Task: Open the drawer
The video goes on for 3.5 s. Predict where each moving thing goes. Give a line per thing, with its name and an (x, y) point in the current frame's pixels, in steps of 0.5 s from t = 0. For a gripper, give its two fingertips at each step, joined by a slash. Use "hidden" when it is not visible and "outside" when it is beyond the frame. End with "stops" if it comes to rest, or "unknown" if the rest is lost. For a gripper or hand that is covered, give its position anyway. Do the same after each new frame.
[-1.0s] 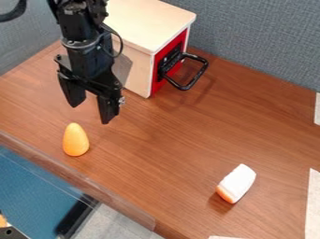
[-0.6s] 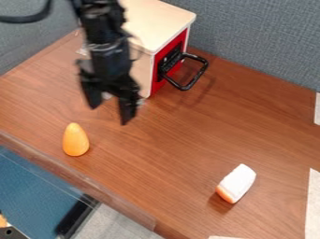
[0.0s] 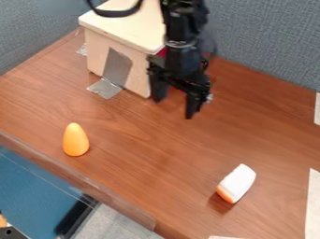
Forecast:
red-front wooden drawer: (146, 54) (146, 54) (146, 54) (146, 54) (146, 54) (163, 60) (191, 73) (197, 75)
black robot gripper: (158, 101)/(189, 118) (186, 87)/(217, 104) (198, 73)/(224, 90) (184, 77)/(208, 94) (183, 84)/(198, 95) (206, 92)/(214, 99) (238, 104)/(247, 110) (240, 108)/(258, 118)

